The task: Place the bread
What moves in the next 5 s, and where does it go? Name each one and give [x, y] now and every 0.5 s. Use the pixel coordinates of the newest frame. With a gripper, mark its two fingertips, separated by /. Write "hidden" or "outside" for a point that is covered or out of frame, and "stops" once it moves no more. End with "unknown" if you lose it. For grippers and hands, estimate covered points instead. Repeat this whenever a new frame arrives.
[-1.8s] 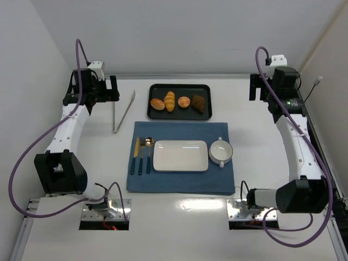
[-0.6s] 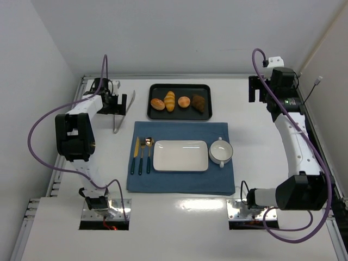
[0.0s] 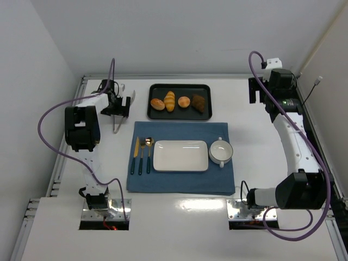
metal tongs: [122, 110] [120, 108] [118, 101] [122, 96] [129, 95] [140, 100] [147, 105] [148, 108] [148, 109] [148, 111] [148, 113]
left gripper: [119, 96]/[128, 97] [118, 96]/[124, 96] [117, 88]/[122, 89] [121, 83]/[126, 85] [127, 80]/[134, 82] [139, 83]/[146, 86] [149, 89]/[155, 93] [151, 92]/[157, 96] [152, 93]/[158, 98] [152, 95]/[158, 99] [153, 97]/[159, 101]
right gripper: [252, 103]/[263, 103] [252, 104]/[263, 103] [254, 106]/[264, 106] [255, 112]/[266, 112] [256, 115]/[267, 115] [258, 115]/[269, 115] stops

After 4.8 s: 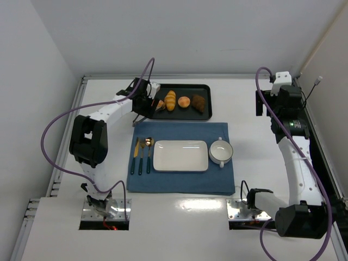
metal tongs: [148, 113] [148, 114] [147, 115] [147, 113] [147, 116] [147, 116] [146, 114] [144, 114] [142, 117] [144, 122] [151, 135]
oval bread roll: [158, 104] [158, 104] [158, 104] [158, 105] [159, 104] [159, 105] [158, 106] [155, 110] [154, 111] [162, 116] [171, 132]
left gripper: [153, 96]/[159, 101] [152, 98]/[158, 102] [151, 100]/[157, 104] [151, 97]/[158, 101] [152, 99]/[158, 103] [152, 100]/[156, 103] [151, 98]/[155, 101] [148, 98]/[151, 102] [144, 103]/[148, 107] [144, 111]/[147, 116] [152, 126]/[154, 132]

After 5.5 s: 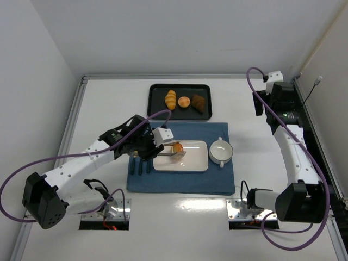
metal tongs: [159, 151] [159, 152] [159, 152] [159, 152] [160, 153] [161, 148] [152, 129] [125, 110] [108, 116] [105, 122] [104, 122]
left gripper: [161, 143]/[163, 148] [163, 144]/[165, 149] [163, 144]/[165, 150] [162, 143]/[165, 150] [162, 142]/[166, 150] [162, 137]/[167, 146] [152, 119]/[158, 127] [124, 98]/[134, 101] [112, 95]/[122, 96] [103, 94]/[114, 94] [83, 92]/[95, 90]
right gripper: [259, 115]/[269, 114] [259, 115]/[269, 114] [256, 116]/[267, 115] [246, 118]/[257, 117] [244, 115]/[256, 114] [245, 115]/[256, 114] [246, 115]/[257, 114] [247, 116]/[257, 115] [247, 116]/[258, 115] [250, 116]/[261, 115] [256, 117]/[266, 116]

